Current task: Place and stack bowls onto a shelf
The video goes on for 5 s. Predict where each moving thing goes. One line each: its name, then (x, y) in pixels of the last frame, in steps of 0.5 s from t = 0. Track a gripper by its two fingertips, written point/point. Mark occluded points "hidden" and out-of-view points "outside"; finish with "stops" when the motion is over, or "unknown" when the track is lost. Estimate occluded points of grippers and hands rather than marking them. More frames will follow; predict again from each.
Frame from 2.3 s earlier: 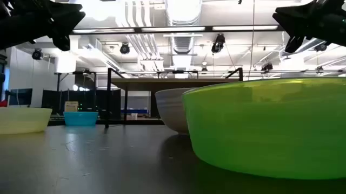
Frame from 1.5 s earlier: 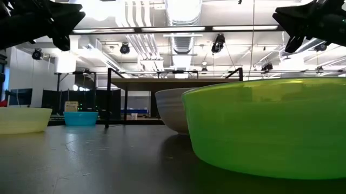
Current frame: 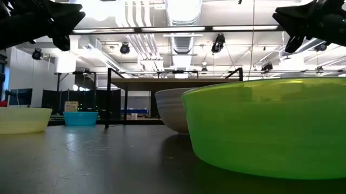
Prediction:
left gripper: (85, 14)/(82, 6) (85, 14)/(82, 6) (85, 14)/(82, 6) (85, 14)/(82, 6) (85, 14)/(82, 6) (85, 14)/(82, 6) (85, 14)/(82, 6) (85, 14)/(82, 6) (87, 16)/(83, 9) (88, 25)/(87, 18) (89, 36)/(91, 31)

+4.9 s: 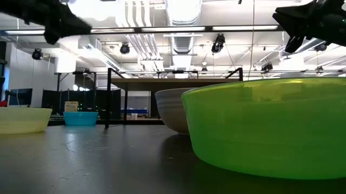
blue plastic bowl: (81, 119) (81, 119) (81, 119) (81, 119) (81, 119) (81, 119) (79, 119) (77, 119) (75, 116) (83, 103) (99, 88)
left gripper: (90, 33)/(91, 27) (87, 49)/(91, 45) (85, 64)/(90, 63) (84, 79)/(89, 79) (85, 92)/(90, 93) (86, 106)/(90, 107) (86, 116)/(89, 117) (83, 121)/(85, 122) (80, 120)/(82, 121) (92, 104)/(93, 105) (109, 87)/(111, 88)

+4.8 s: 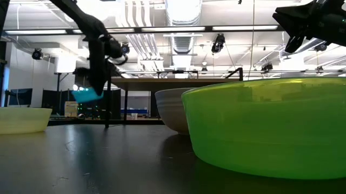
blue plastic bowl: (88, 95) (117, 77) (140, 65) (147, 68) (150, 73) (147, 72) (147, 72) (147, 72) (147, 72) (147, 72) hidden
left gripper: (98, 95)/(100, 96) (125, 76)/(126, 76) (145, 63)/(147, 64) (151, 67)/(153, 69) (153, 76)/(155, 78) (150, 71)/(154, 73) (156, 53)/(159, 53) (153, 56)/(157, 53) (150, 59)/(155, 52) (156, 64)/(164, 52) (172, 89)/(185, 78)
right gripper: (272, 16)/(276, 9) (272, 16)/(276, 9) (272, 16)/(276, 9) (272, 16)/(276, 9) (272, 16)/(276, 9) (272, 16)/(276, 9) (274, 13)/(277, 7) (268, 22)/(270, 16) (262, 30)/(264, 24) (266, 30)/(268, 23) (286, 30)/(278, 17)

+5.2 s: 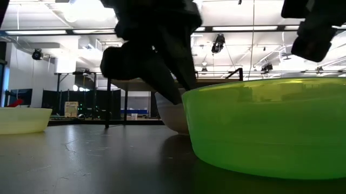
lime green plastic bowl: (274, 127) (275, 127) (275, 128) (269, 109) (256, 32) (196, 28) (157, 38) (148, 59) (145, 67) stops
left gripper: (179, 104)/(195, 96) (195, 108)/(213, 102) (198, 113)/(213, 109) (196, 105)/(206, 105) (197, 42)/(204, 36) (171, 27)/(176, 26) (144, 35)/(147, 36) (136, 54)/(139, 54) (134, 57)/(138, 56) (132, 52)/(139, 52) (131, 59)/(137, 61)
right gripper: (297, 31)/(282, 15) (306, 34)/(288, 16) (310, 33)/(291, 15) (310, 33)/(292, 15) (311, 30)/(292, 13) (312, 24)/(292, 12) (311, 24)/(291, 13) stops

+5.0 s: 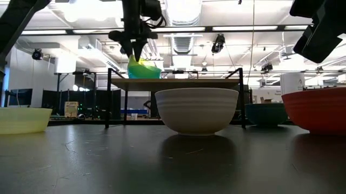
left gripper: (131, 59)/(137, 61) (134, 59)/(137, 59) (128, 51)/(131, 51) (103, 38)/(106, 38) (67, 36)/(71, 36) outside outside outside outside outside outside
right gripper: (310, 25)/(290, 14) (310, 25)/(290, 14) (310, 25)/(290, 14) (309, 24)/(290, 12) (307, 20)/(288, 9) (305, 23)/(286, 12) (303, 30)/(284, 19) (303, 32)/(283, 20) (302, 31)/(283, 19) outside outside

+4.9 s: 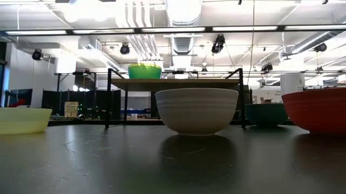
pink plastic bowl: hidden hidden hidden hidden hidden hidden hidden (219, 6) (180, 22) (164, 37) (149, 52)
right gripper: outside outside outside outside outside outside outside outside (183, 17)/(181, 14) (164, 36)/(162, 34) (145, 55)/(143, 53)

